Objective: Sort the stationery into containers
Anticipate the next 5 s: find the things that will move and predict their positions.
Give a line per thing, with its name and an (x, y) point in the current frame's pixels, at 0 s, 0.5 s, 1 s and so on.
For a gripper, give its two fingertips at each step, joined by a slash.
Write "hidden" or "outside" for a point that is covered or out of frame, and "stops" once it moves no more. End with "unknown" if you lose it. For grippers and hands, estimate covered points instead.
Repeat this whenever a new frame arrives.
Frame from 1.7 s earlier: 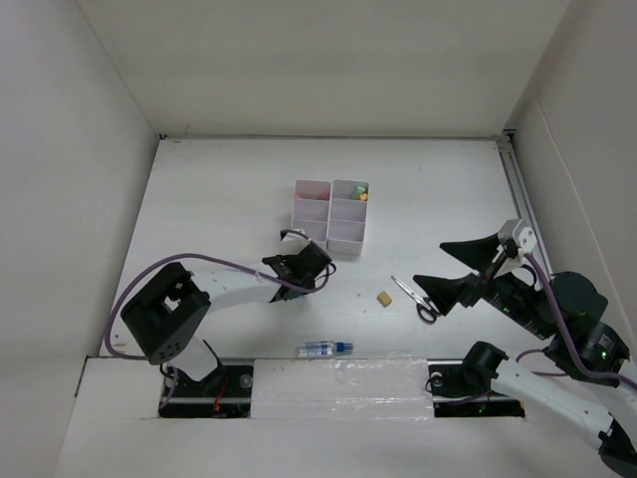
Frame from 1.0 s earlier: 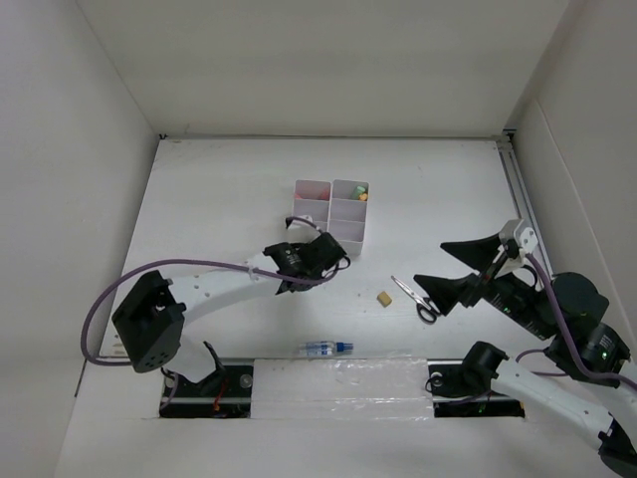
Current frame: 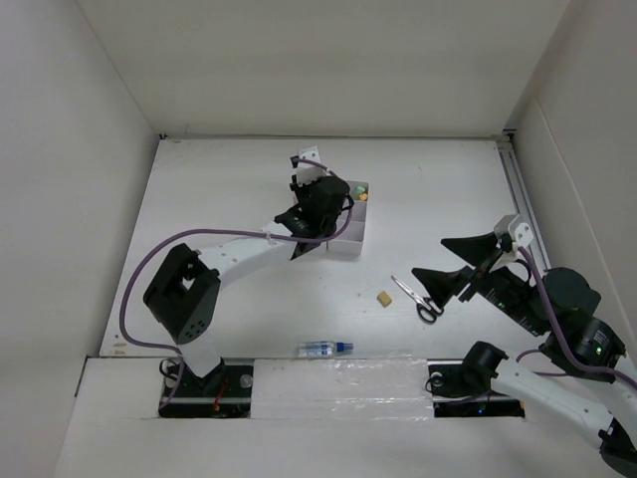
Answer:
robot's left gripper: (310, 186)/(315, 184) (307, 196)/(312, 194) (309, 199)/(314, 198) (307, 205)/(312, 203) (302, 214)/(319, 208) (304, 203)/(341, 191) (342, 269)/(380, 266) (269, 277)/(306, 259) (245, 277)/(283, 261) (256, 273)/(294, 260) (257, 271)/(296, 259)
robot's right gripper: (413, 266)/(440, 239) (413, 266)/(440, 239) (412, 266)/(440, 239) (411, 266)/(439, 239) (411, 266)/(439, 239) (411, 265)/(440, 238) (428, 249)/(462, 234) (369, 275)/(399, 266) (362, 295)/(391, 293) (375, 290)/(404, 291) (373, 298)/(393, 296)

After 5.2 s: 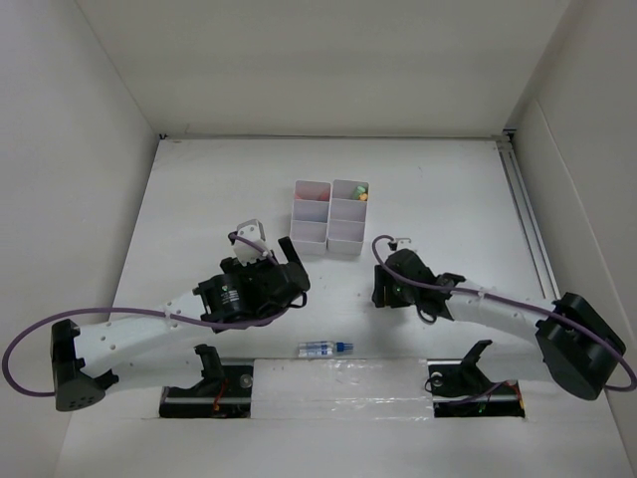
robot's left gripper: (257, 271)/(295, 259) (256, 270)/(294, 258) (254, 270)/(293, 257) (253, 269)/(291, 256) (262, 270)/(300, 258) (263, 272)/(300, 262) (262, 270)/(300, 261) (264, 267)/(302, 259) (264, 267)/(302, 259) (265, 268)/(303, 261) (299, 291)/(334, 300)
robot's right gripper: (373, 298)/(392, 296) (370, 296)/(381, 295) (368, 301)/(374, 300) (369, 302)/(376, 301) (351, 237)/(358, 235) (345, 201)/(351, 197) (342, 197)/(348, 192) (342, 203)/(348, 199) (338, 206)/(352, 196) (352, 206)/(385, 194) (390, 212)/(429, 207)

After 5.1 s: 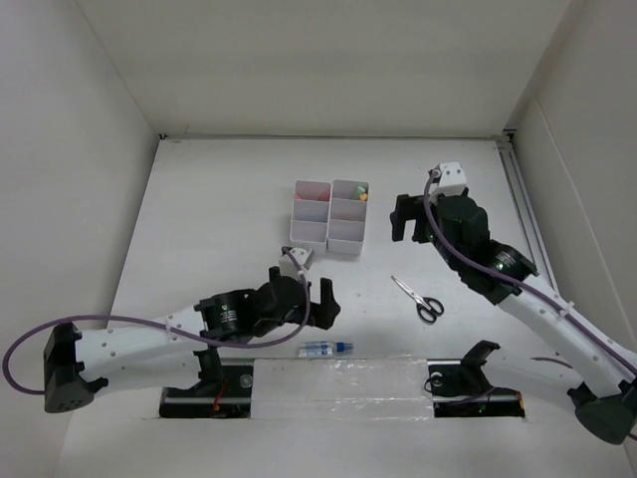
clear bottle with blue cap: (324, 349) (324, 349) (325, 349) (326, 350) (331, 345) (341, 295) hidden hidden hidden hidden hidden
robot's left gripper: (305, 297)/(339, 308) (323, 319)/(354, 343) (316, 340)/(341, 369) (315, 344)/(339, 373) (327, 354)/(333, 362) (341, 285)/(350, 290) (306, 207)/(317, 204) (286, 204)/(295, 200) (296, 204)/(305, 201) (300, 211)/(309, 208) (301, 213)/(310, 211)
robot's right gripper: (393, 214)/(431, 208) (402, 225)/(438, 213) (405, 236)/(440, 221) (406, 239)/(440, 222) (407, 239)/(441, 222) (414, 234)/(449, 218) (414, 233)/(449, 216) (407, 240)/(441, 222) (402, 242)/(436, 224) stops

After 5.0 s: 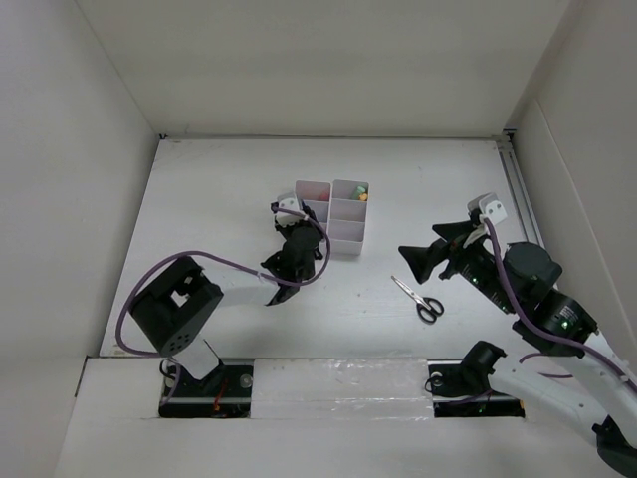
robot's left gripper: (301, 213)/(310, 211) (300, 216)/(309, 213) (300, 219)/(308, 217) (299, 221)/(314, 217) (288, 218)/(323, 208) (267, 221)/(299, 201) (254, 240)/(286, 221) (260, 242)/(295, 228) (263, 236)/(298, 224) stops
robot's right gripper: (400, 245)/(432, 225) (401, 246)/(433, 225) (400, 245)/(432, 224) (399, 245)/(430, 224) (393, 244)/(425, 225) (390, 261)/(424, 260) (424, 284)/(450, 300) (406, 304)/(434, 317) (398, 300)/(427, 308) (394, 307)/(424, 315) (391, 305)/(413, 311)

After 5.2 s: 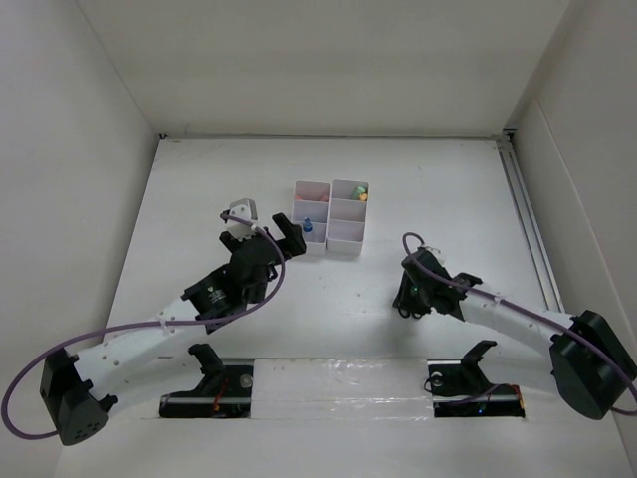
black-handled scissors: (412, 294) (410, 292) (405, 263) (382, 238) (349, 218) (352, 204) (360, 206) (360, 215) (355, 217) (339, 208) (330, 207)
robot's left gripper: (262, 236)/(298, 225) (260, 235)/(296, 225) (260, 235)/(296, 225) (261, 234)/(296, 224) (262, 235)/(297, 224) (257, 238)/(292, 227) (251, 243)/(286, 230) (251, 244)/(286, 231) (252, 243)/(286, 230) (259, 242)/(294, 232) (259, 241)/(294, 232)
robot's right gripper: (395, 304)/(402, 306) (395, 304)/(395, 304) (404, 283)/(404, 283) (377, 262)/(377, 262) (349, 243)/(349, 243) (338, 236)/(338, 236) (368, 229)/(368, 229) (372, 254)/(372, 254) (368, 244)/(368, 244) (339, 219)/(339, 219) (332, 233)/(332, 233)

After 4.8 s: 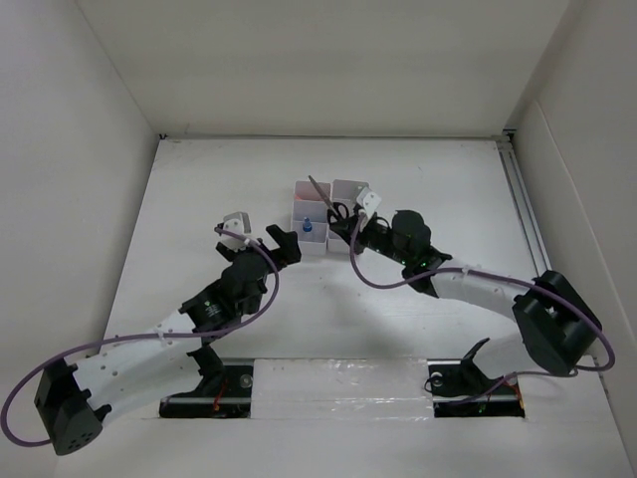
black-handled scissors: (328, 202) (334, 214) (342, 212) (348, 210) (349, 209) (349, 209) (347, 211) (348, 240) (338, 321) (336, 332) (336, 332)
robot's left gripper: (259, 241)/(293, 232) (261, 242)/(295, 233) (260, 242)/(294, 234) (259, 242)/(293, 234) (259, 243)/(293, 235) (258, 242)/(292, 234) (258, 242)/(292, 234) (258, 242)/(292, 234) (258, 242)/(292, 234) (257, 249)/(292, 240) (247, 248)/(282, 234)
robot's right gripper: (330, 225)/(330, 225) (334, 236)/(334, 236) (332, 228)/(332, 228) (342, 227)/(342, 227) (340, 225)/(340, 225) (338, 225)/(338, 225) (337, 227)/(338, 227) (333, 228)/(338, 227) (336, 234)/(344, 232) (342, 251)/(368, 244) (341, 329)/(362, 320)

